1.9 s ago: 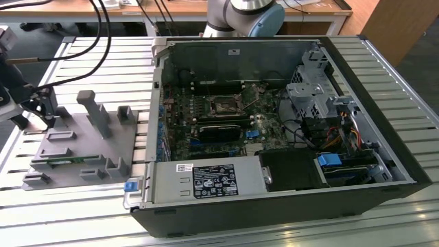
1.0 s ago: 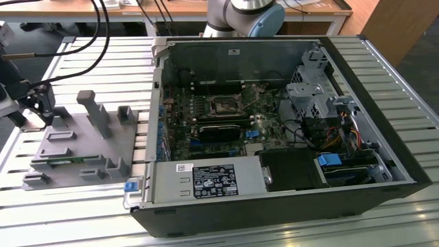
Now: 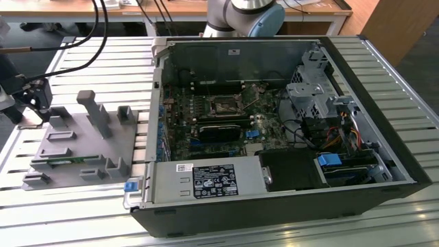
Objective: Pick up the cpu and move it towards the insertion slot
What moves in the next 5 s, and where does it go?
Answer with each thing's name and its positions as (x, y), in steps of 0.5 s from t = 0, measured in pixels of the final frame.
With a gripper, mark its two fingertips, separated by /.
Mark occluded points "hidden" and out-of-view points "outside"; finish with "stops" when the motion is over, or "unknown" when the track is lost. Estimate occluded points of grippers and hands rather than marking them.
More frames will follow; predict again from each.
silver square CPU: (30, 119) (29, 118) (28, 117) (27, 115) (25, 114) (23, 112) (21, 110) (19, 108) (17, 105) (14, 103) (12, 100)
gripper: (45, 118)/(20, 120) (43, 117)/(19, 118) (42, 115)/(18, 117) (41, 114)/(16, 116) (40, 113)/(15, 114) (38, 111)/(13, 112) (36, 109)/(11, 110) (34, 106)/(8, 108) (32, 104)/(6, 105) (30, 102)/(4, 103) (28, 99)/(1, 100)

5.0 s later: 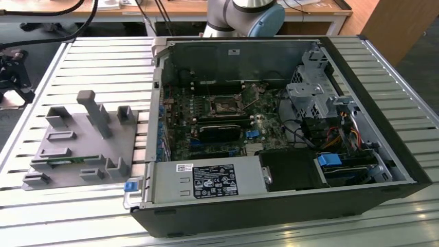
silver square CPU: (12, 100) (9, 98) (6, 94) (3, 91) (1, 88) (0, 84) (0, 82) hidden hidden hidden (0, 72)
gripper: (28, 99)/(1, 100) (25, 96)/outside (23, 94)/outside (20, 91)/outside (18, 87)/outside (15, 84)/outside (11, 80)/outside (8, 76)/outside (4, 72)/outside (9, 71)/outside (15, 71)/outside

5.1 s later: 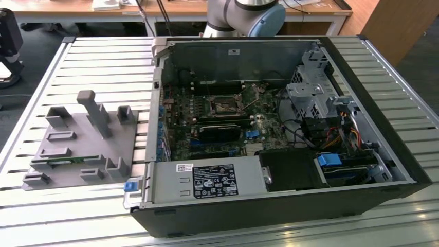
silver square CPU: (0, 72) (5, 72) (9, 72) (14, 72) (20, 72) (26, 72) (31, 71) (37, 71) (42, 71) (48, 70) (54, 70)
gripper: (16, 71)/outside (21, 71)/outside (26, 71)/outside (32, 71)/(1, 72) (38, 70)/(8, 71) (43, 70)/(13, 71) (48, 70)/(18, 71) (53, 70)/(24, 71) (58, 70)/(29, 71) (64, 69)/(35, 70) (70, 69)/(41, 70)

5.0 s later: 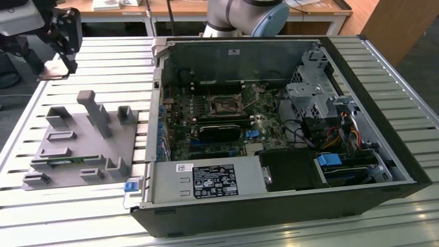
silver square CPU: (54, 70) (60, 70) (66, 69) (72, 69) (77, 69) (83, 69) (89, 68) (95, 68) (102, 67) (108, 67) (113, 66)
gripper: (70, 69)/(41, 70) (76, 68)/(47, 69) (82, 68)/(53, 69) (88, 68)/(59, 69) (94, 68)/(65, 69) (100, 67)/(71, 68) (106, 67)/(78, 68) (111, 67)/(83, 68) (117, 67)/(89, 67) (122, 66)/(95, 67) (128, 66)/(101, 66)

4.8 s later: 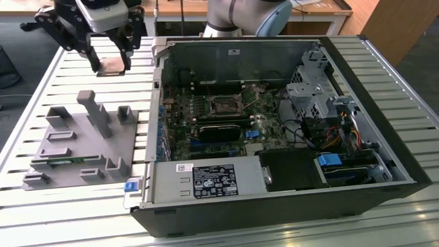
silver square CPU: (111, 67) (117, 66) (123, 65) (129, 64) (135, 64) (140, 63) (145, 62) (151, 61) (155, 60) (160, 58) (165, 56)
gripper: (126, 66)/(98, 67) (132, 65)/(105, 66) (137, 65)/(111, 65) (143, 64)/(117, 65) (149, 63)/(122, 64) (154, 63)/(128, 63) (159, 62)/(133, 63) (164, 61)/(138, 62) (169, 60)/(143, 60) (173, 58)/(148, 59) (177, 56)/(153, 57)

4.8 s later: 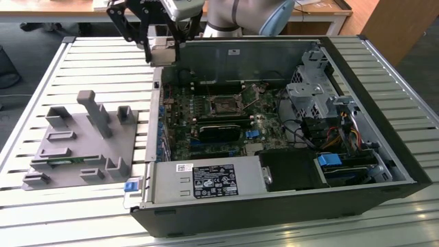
silver square CPU: (163, 57) (167, 55) (171, 54) (175, 52) (179, 50) (183, 49) (187, 47) (191, 46) (195, 45) (198, 44) (202, 43)
gripper: (176, 57)/(151, 58) (180, 55)/(155, 56) (184, 54)/(159, 54) (187, 52)/(163, 53) (191, 51)/(167, 51) (195, 49)/(171, 50) (199, 48)/(175, 48) (202, 46)/(179, 46) (205, 45)/(183, 45) (209, 43)/(186, 44) (213, 42)/(190, 42)

